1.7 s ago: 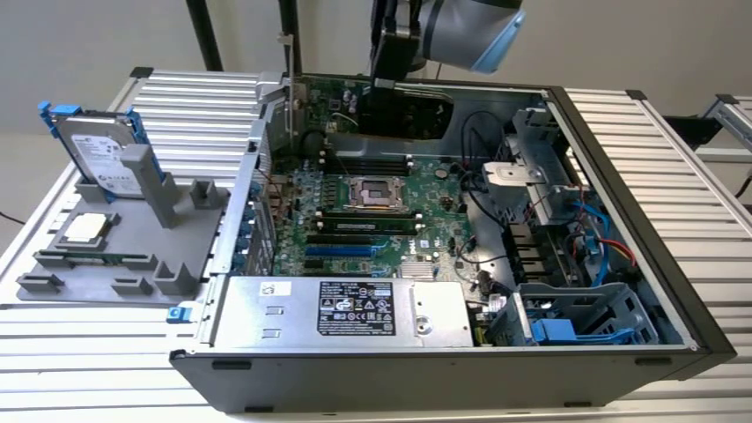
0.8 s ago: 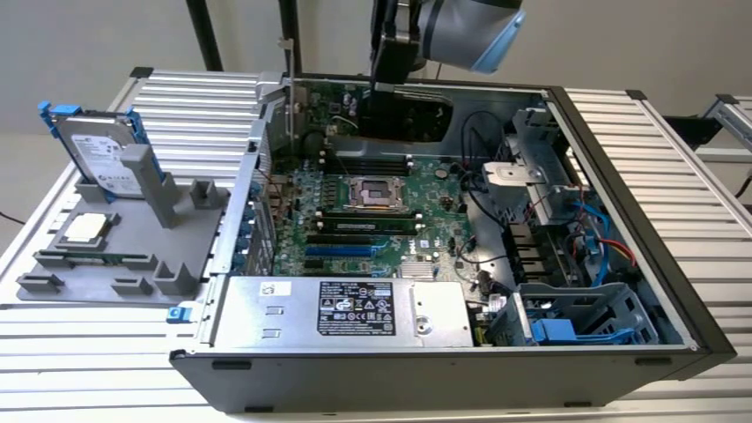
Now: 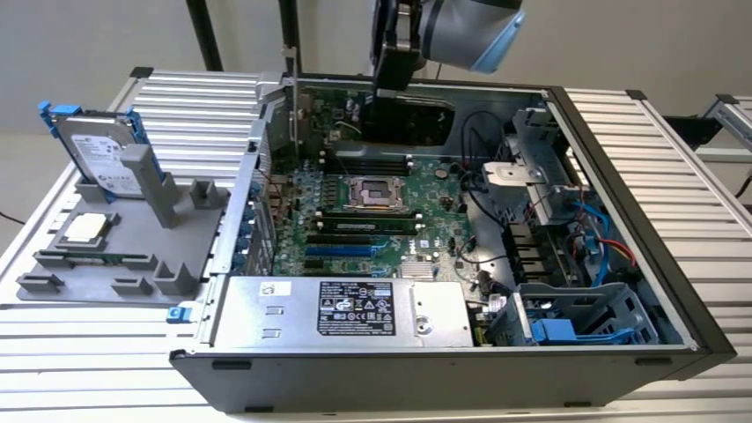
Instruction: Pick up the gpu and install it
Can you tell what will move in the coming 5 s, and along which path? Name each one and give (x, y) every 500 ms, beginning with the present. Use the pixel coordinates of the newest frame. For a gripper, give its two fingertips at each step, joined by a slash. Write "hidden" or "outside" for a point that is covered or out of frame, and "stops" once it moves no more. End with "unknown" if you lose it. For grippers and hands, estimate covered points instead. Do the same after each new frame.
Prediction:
graphics card: (374, 118) (375, 120) (375, 120) (375, 121) (375, 123) (376, 126) (376, 129) (377, 131) stops
gripper: (381, 109)/(381, 109) (381, 111)/(381, 111) (381, 111)/(381, 111) (381, 113)/(381, 113) (382, 116)/(382, 116) (385, 119)/(385, 119) (386, 122)/(386, 122) (385, 126)/(385, 126) stops

